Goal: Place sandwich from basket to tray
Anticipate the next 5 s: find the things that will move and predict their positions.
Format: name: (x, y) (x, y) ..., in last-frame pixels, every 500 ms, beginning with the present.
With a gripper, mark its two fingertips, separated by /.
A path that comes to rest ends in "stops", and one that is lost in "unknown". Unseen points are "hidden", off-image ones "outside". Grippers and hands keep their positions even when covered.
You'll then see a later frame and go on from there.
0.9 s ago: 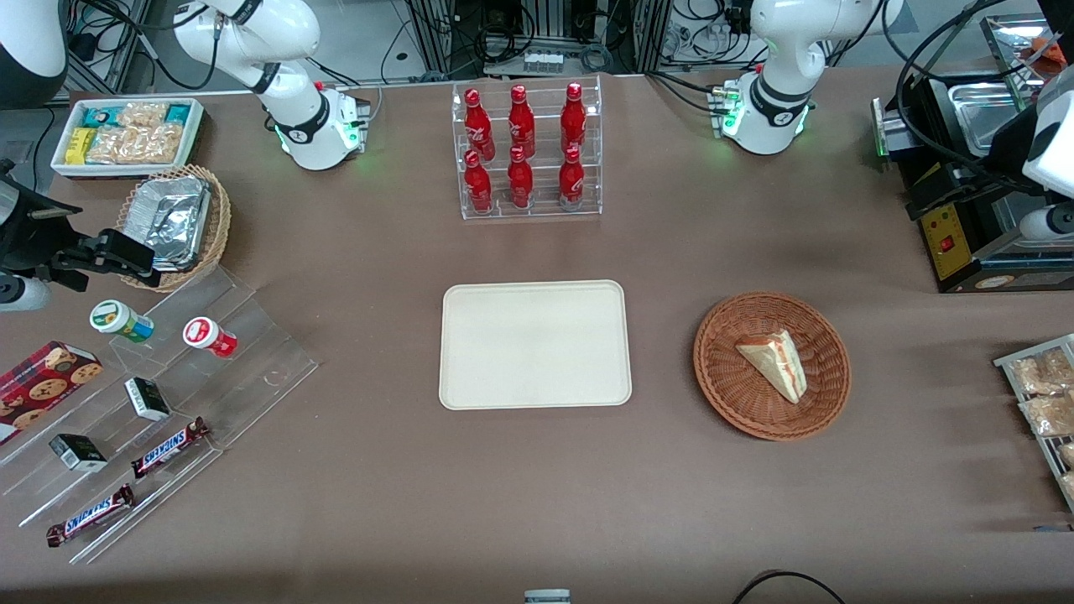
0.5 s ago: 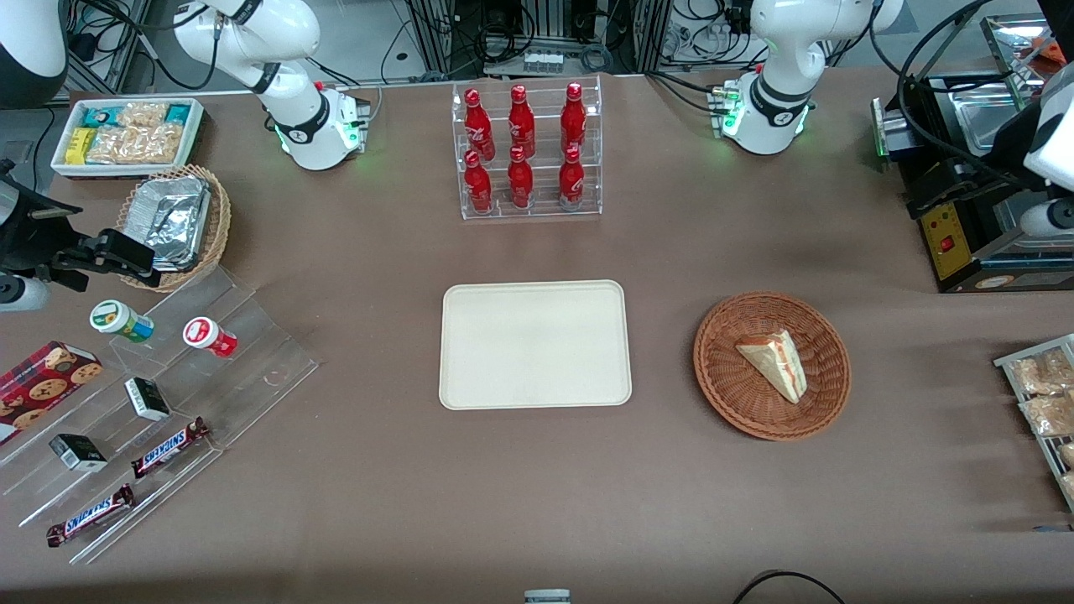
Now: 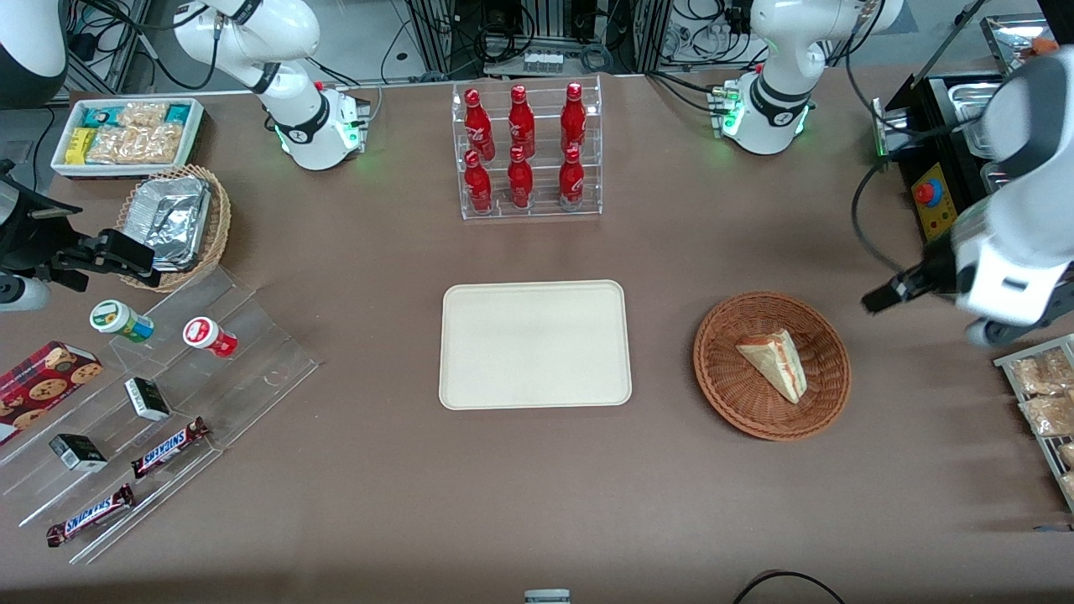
triangular sandwich: (775, 362) (775, 362) (775, 365) (775, 366) (783, 352) (750, 319) (623, 310) (562, 322) (538, 345) stops
gripper: (868, 307)/(921, 279) (790, 360)/(817, 324) (771, 352)/(799, 319) (767, 359)/(788, 334) (788, 346)/(795, 338) (756, 293)/(763, 288) (619, 270)/(627, 268) (535, 294)/(542, 292) (530, 321)/(537, 320) (514, 323)/(541, 319) (552, 300)/(604, 280)

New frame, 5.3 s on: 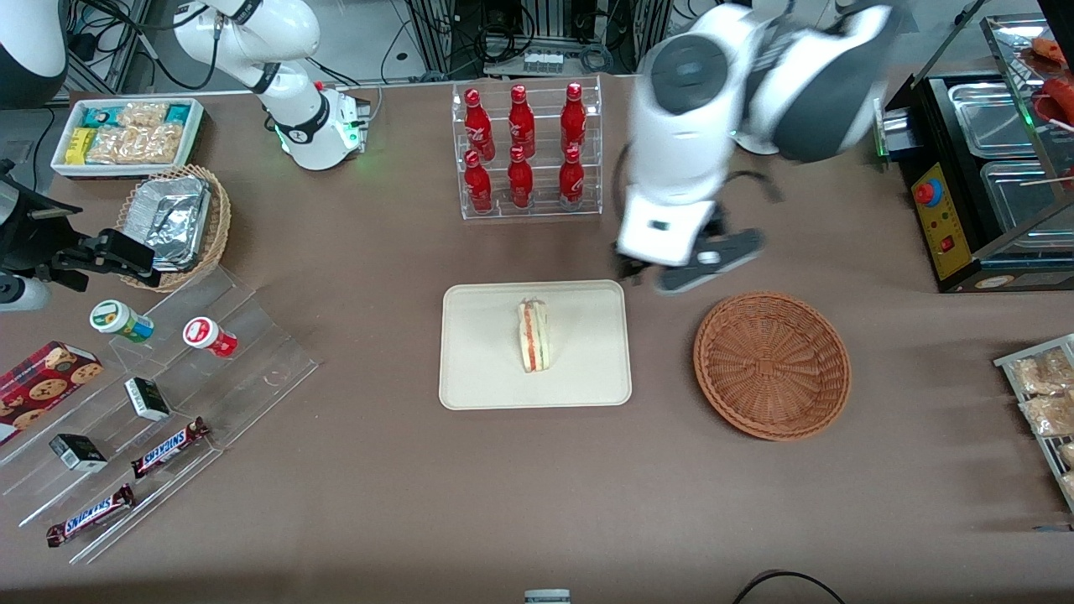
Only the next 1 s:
gripper: (635, 282)/(691, 255) (824, 251)/(891, 229) (911, 214)/(981, 200)

